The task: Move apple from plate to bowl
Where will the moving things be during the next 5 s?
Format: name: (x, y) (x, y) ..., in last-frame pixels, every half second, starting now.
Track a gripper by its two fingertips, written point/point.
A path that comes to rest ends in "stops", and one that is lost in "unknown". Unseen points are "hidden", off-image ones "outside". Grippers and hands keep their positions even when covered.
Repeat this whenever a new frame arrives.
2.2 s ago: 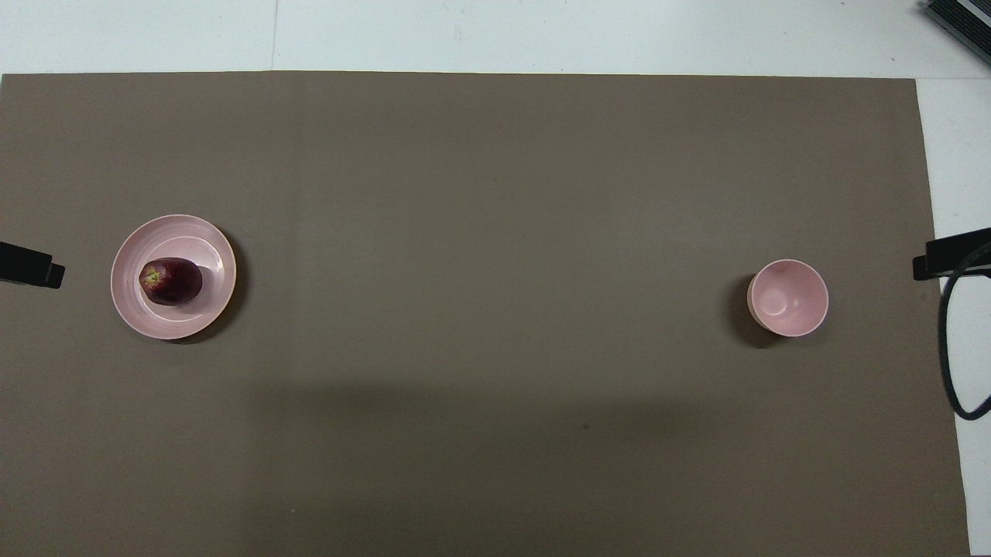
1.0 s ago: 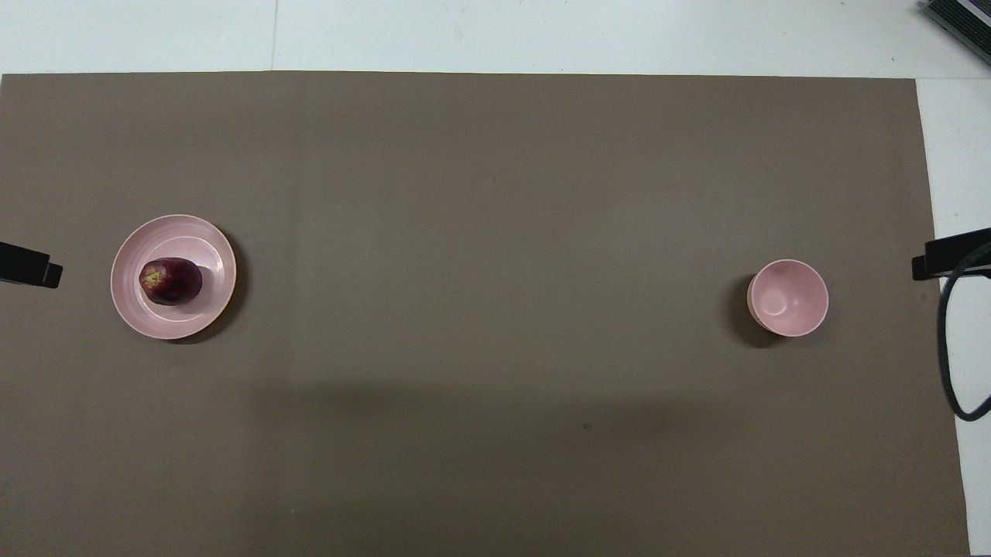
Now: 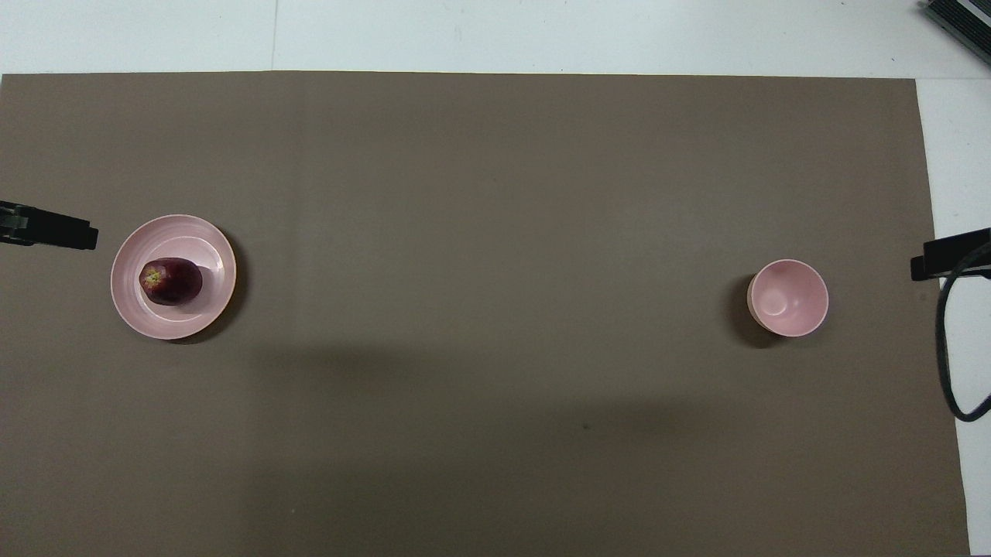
dark red apple: (170, 280) (170, 280) (170, 280) (170, 280) (169, 277) (168, 274) (158, 262) (243, 252) (348, 251) (418, 259) (447, 266)
robot's left gripper: (83, 236)/outside (140, 254)/(66, 241) (154, 269)/(89, 254) (185, 265)/(127, 251) (190, 280)/(134, 268) (187, 277)/(146, 268) (168, 260)/(125, 251) (257, 248)/(220, 245) (365, 242)/(334, 242) (430, 252)/(402, 254) (457, 258)/(428, 260)
robot's right gripper: outside/(921, 269) outside/(919, 270) outside/(919, 270) outside/(919, 270) outside/(919, 270) outside/(921, 271) outside/(921, 271) outside/(932, 271) (930, 265)/(850, 258) (743, 268)/(697, 228) (603, 285)/(577, 217)

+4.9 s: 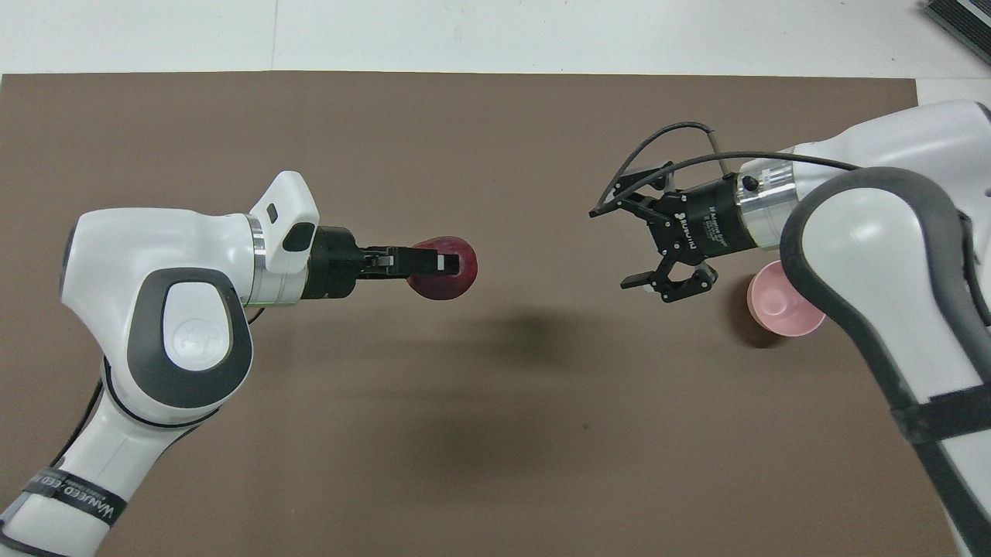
dark red apple: (443, 268) (461, 260) (486, 266) (488, 265) (492, 262) (496, 258) (507, 258) (570, 258) (628, 270) (684, 277) (754, 290)
robot's left gripper: (453, 260)/(424, 262) (474, 252)/(442, 254) (502, 261)/(469, 263) (500, 258)/(467, 261) (504, 253)/(470, 256) (515, 233)/(464, 239) (489, 227)/(440, 233) (433, 217)/(383, 220) (367, 196)/(309, 193) (296, 216)/(239, 217) (268, 208)/(207, 207)
robot's right gripper: (627, 278)/(597, 214) (562, 289)/(548, 219) (520, 276)/(515, 204) (498, 295)/(492, 224) (491, 290)/(486, 232) (495, 286)/(490, 231) (507, 284)/(500, 230) (587, 279)/(567, 235) (647, 275)/(613, 245) (703, 273)/(658, 253) (777, 284)/(728, 272)

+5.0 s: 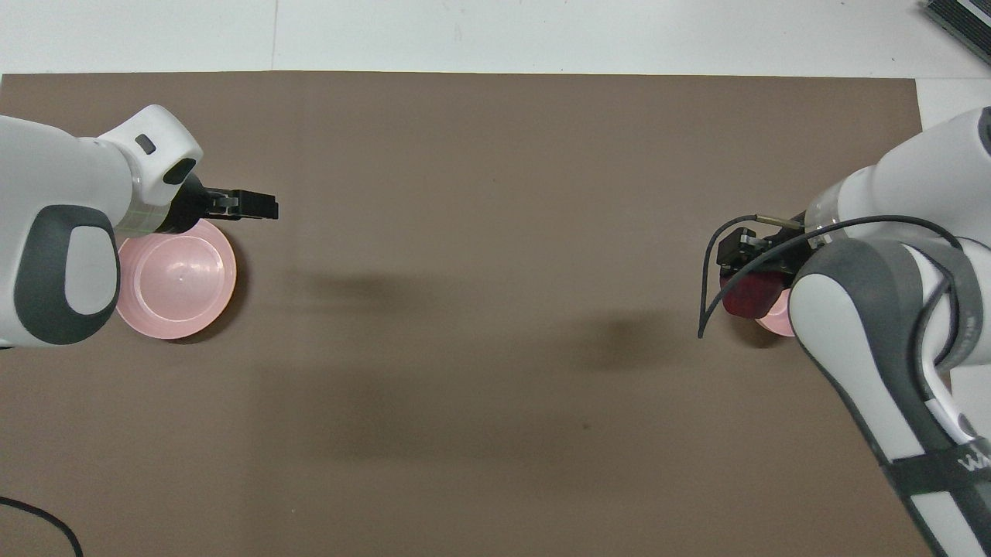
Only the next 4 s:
dark red apple: (751, 289) (780, 293) (796, 300) (794, 306) (790, 301) stops
robot's left gripper: (272, 209)/(212, 208) (197, 190)/(122, 185) (116, 243)/(24, 237) (138, 285)/(44, 274) (110, 279)/(15, 272) stops
robot's right gripper: (772, 282)/(723, 269) (806, 277)/(758, 274) (818, 289)/(774, 291) (816, 300)/(773, 303) (812, 291)/(770, 292) (810, 281)/(755, 281) (827, 270)/(766, 265) (902, 264)/(825, 255) outside/(925, 312)

